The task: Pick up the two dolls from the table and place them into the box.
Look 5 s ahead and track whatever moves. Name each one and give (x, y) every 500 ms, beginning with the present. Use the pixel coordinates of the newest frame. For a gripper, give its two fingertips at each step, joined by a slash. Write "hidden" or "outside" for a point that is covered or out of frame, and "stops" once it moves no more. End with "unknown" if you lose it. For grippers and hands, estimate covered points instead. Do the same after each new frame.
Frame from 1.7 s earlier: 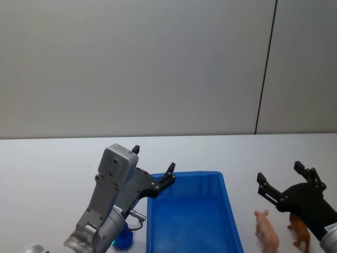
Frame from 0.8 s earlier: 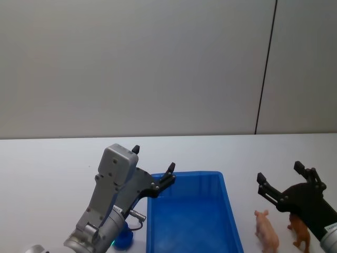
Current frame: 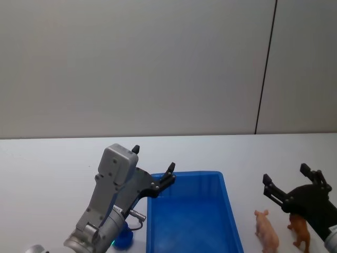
brown toy lion: (300, 226) (300, 226) (300, 226) (300, 226) (300, 225) (298, 217) (278, 194) (239, 187) (208, 206) (180, 230) (180, 230)
robot's right gripper: (266, 179)/(301, 169) (279, 190)/(314, 182) (285, 208)/(320, 200) (287, 224)/(321, 217) (294, 235)/(315, 231) (297, 229)/(306, 227) (277, 204)/(287, 201) (239, 199)/(248, 195) (204, 210)/(221, 199) (207, 211)/(236, 195) (235, 209)/(267, 197)

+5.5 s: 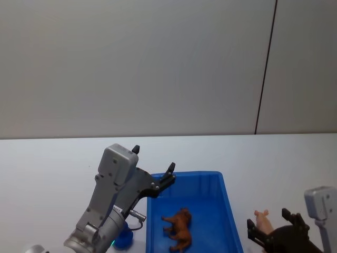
pink toy pig: (266, 232) (266, 232) (266, 231) (265, 218) (248, 200) (217, 196) (209, 222) (209, 236) stops
robot's left gripper: (137, 147)/(171, 164) (137, 147)/(171, 164) (137, 147)/(171, 164) (137, 147)/(171, 164) (137, 147)/(171, 164) (137, 147)/(171, 164) (137, 147)/(171, 164) (137, 147)/(171, 164) (137, 147)/(171, 164) (126, 157)/(160, 172) (110, 180)/(143, 193)
robot's right gripper: (249, 224)/(282, 213) (249, 240)/(280, 230) (255, 244)/(273, 238) (261, 233)/(273, 228) (244, 214)/(257, 208) (212, 208)/(223, 201) (200, 207)/(223, 194) (221, 201)/(253, 189) (246, 202)/(279, 192) (254, 202)/(287, 194) (256, 202)/(290, 194)

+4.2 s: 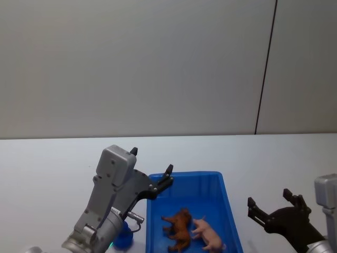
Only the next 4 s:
round blue toy: (123, 236) (123, 236) (123, 236) (123, 236) (123, 235) (123, 235) (148, 238) (172, 241) (197, 244)
robot's left gripper: (134, 149)/(168, 166) (120, 165)/(154, 179) (105, 189)/(138, 202) (101, 208)/(133, 220) (114, 216)/(133, 224) (120, 219)/(128, 222) (121, 201)/(127, 203) (141, 181)/(146, 184) (161, 168)/(181, 181)
robot's right gripper: (250, 202)/(283, 193) (255, 202)/(289, 194) stops

